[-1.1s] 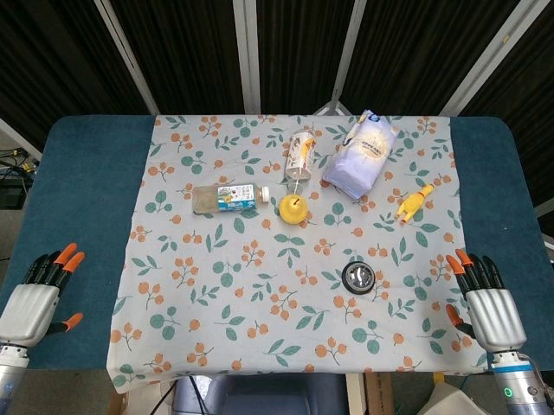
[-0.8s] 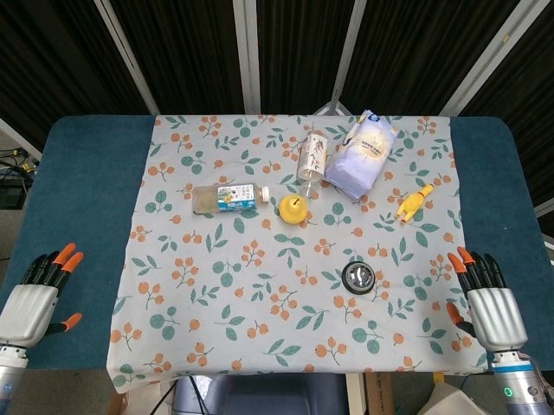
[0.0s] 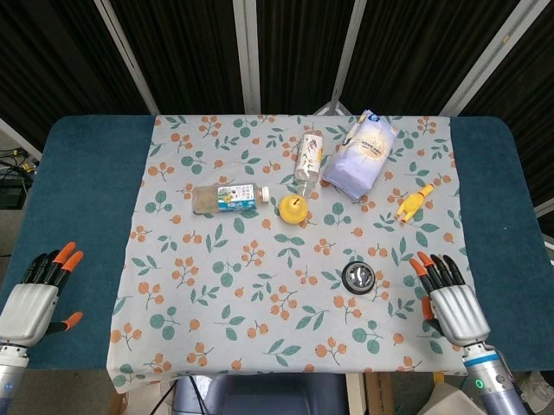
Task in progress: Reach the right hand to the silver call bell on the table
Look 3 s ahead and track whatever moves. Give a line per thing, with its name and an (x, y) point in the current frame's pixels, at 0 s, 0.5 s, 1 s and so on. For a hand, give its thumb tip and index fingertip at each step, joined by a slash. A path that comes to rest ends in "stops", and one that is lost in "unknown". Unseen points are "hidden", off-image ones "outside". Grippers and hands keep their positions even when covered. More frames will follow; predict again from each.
right robot hand: (425, 298)/(411, 260) (389, 298)/(373, 264) (381, 297)/(365, 263) (379, 301)/(362, 266) (384, 297)/(368, 260) (412, 290)/(405, 246) (441, 309)/(442, 253)

